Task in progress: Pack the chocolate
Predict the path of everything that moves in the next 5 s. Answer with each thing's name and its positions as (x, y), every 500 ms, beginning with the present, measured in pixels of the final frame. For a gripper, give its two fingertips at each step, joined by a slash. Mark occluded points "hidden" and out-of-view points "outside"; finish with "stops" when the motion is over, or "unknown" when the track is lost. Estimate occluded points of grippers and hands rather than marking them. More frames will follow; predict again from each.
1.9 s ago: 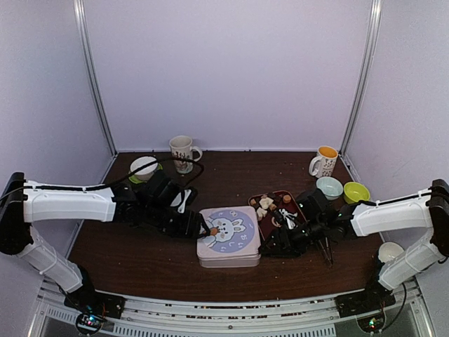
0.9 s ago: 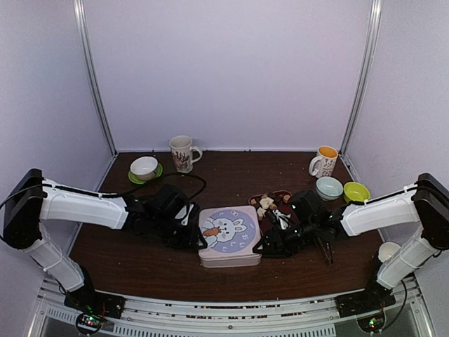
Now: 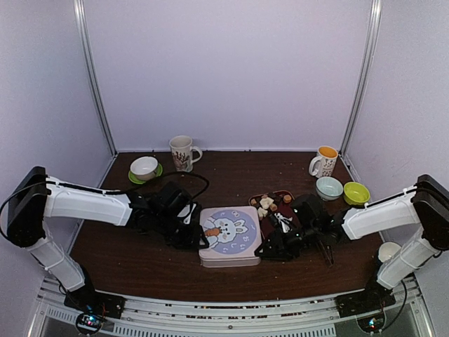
robot's left gripper: (200, 247)/(209, 246) (193, 228)/(206, 226) (195, 222)/(206, 220) (200, 241)/(213, 241) (220, 262)/(232, 262) (221, 261)/(231, 260) (195, 244)/(205, 241) (188, 236)/(199, 232) (189, 234)/(200, 231) (193, 233)/(204, 229) (194, 232)/(205, 229)
robot's right gripper: (255, 254)/(263, 257) (255, 229)/(267, 232) (243, 204)/(261, 202) (233, 203)/(248, 199) (232, 213)/(242, 208) (235, 213)/(242, 211) (245, 222)/(252, 222) (251, 237)/(257, 238) (253, 238)/(257, 240) (256, 244)/(259, 245) (256, 244)/(260, 246)

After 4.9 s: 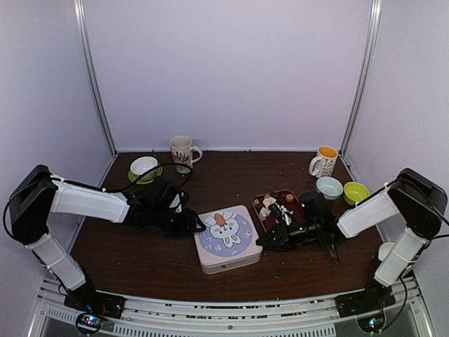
robot's left gripper: (194, 232)/(205, 229) (182, 226)/(199, 222) (172, 223)/(190, 219) (169, 228)/(187, 224) (170, 232)/(187, 228) (171, 231)/(189, 227) (175, 232)/(191, 228) (184, 226)/(194, 221) (190, 227)/(198, 223) (193, 224)/(200, 220) (195, 220)/(202, 216)
robot's right gripper: (257, 244)/(260, 246) (257, 244)/(268, 246) (252, 254)/(264, 254) (260, 239)/(273, 239) (259, 232)/(277, 233) (242, 240)/(257, 242) (246, 227)/(261, 231) (244, 210)/(253, 215) (240, 207)/(245, 211) (243, 206)/(245, 208) (249, 213)/(250, 215)

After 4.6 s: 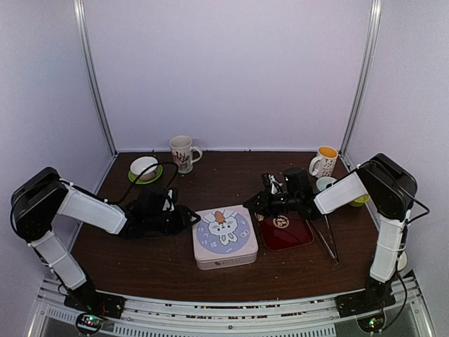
pink square tin with rabbit lid: (224, 237) (217, 243) (214, 244) (214, 244) (211, 243) (210, 242) (210, 242) (210, 242) (210, 242) (210, 242) (216, 241)
robot's left gripper: (193, 223)/(200, 219) (196, 220)/(203, 216) (199, 214)/(207, 212) (197, 212)/(206, 210) (198, 216)/(207, 214) (198, 214)/(206, 212) (198, 213)/(207, 211) (183, 214)/(196, 211) (179, 227)/(182, 226) (186, 225)/(186, 225) (191, 228)/(191, 228)
robot's right gripper: (244, 206)/(246, 208) (250, 218)/(251, 220) (252, 221)/(257, 225) (252, 226)/(259, 231) (245, 226)/(250, 231) (246, 225)/(248, 228) (246, 226)/(249, 231) (249, 222)/(254, 228) (257, 236)/(259, 237) (250, 243)/(250, 243) (250, 243)/(250, 243)

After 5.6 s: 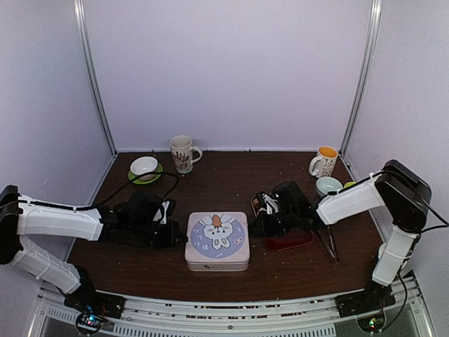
robot's left gripper: (186, 240)/(187, 240) (179, 226)/(180, 226) (189, 199)/(189, 199) (198, 218)/(198, 218) (200, 227)/(201, 227) (198, 234)/(199, 234) (200, 242)/(200, 242) (199, 255)/(200, 255) (161, 233)/(164, 233) (124, 204)/(147, 205) (95, 181)/(122, 182)
robot's right gripper: (247, 231)/(248, 231) (252, 223)/(252, 223) (237, 211)/(237, 211) (241, 217)/(241, 217) (244, 229)/(244, 229) (245, 235)/(245, 235) (245, 247)/(245, 247) (245, 255)/(245, 255) (258, 230)/(258, 230) (293, 189)/(319, 181) (335, 178)/(363, 178)

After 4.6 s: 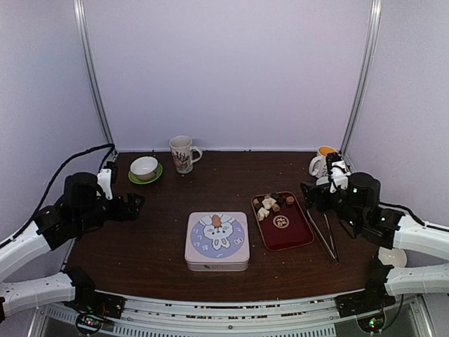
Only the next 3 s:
robot's left gripper: (119, 196)/(143, 198) (90, 182)/(118, 183) (88, 184)/(114, 186) (91, 186)/(115, 188) (98, 179)/(121, 183) (90, 179)/(114, 180) (89, 180)/(113, 180)
robot's right gripper: (302, 184)/(329, 178) (338, 183)/(366, 183) (336, 182)/(362, 182) (338, 176)/(363, 178) stops

